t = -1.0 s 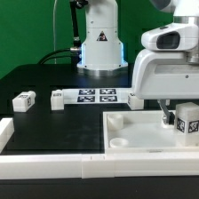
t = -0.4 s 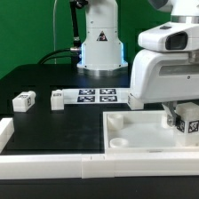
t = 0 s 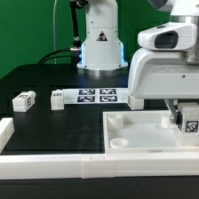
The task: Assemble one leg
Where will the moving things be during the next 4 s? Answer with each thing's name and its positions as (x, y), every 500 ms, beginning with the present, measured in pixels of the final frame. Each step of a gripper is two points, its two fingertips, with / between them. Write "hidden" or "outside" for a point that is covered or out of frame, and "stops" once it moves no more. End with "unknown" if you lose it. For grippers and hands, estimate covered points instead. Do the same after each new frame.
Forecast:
white tagged table leg: (189, 124) (188, 125) (188, 125) (187, 125) (187, 125) (187, 125) (188, 125) (184, 124) (179, 123)
white square tabletop: (152, 134) (152, 135) (151, 135) (151, 135) (151, 135) (151, 135) (151, 135) (147, 134) (142, 131)
gripper: (181, 123)/(197, 122) (180, 121)/(197, 125) (183, 118)/(197, 126) (172, 117)/outside (170, 120)/outside (171, 123)/outside (179, 122)/(195, 120) (180, 120)/(197, 122) (162, 115)/(178, 122)

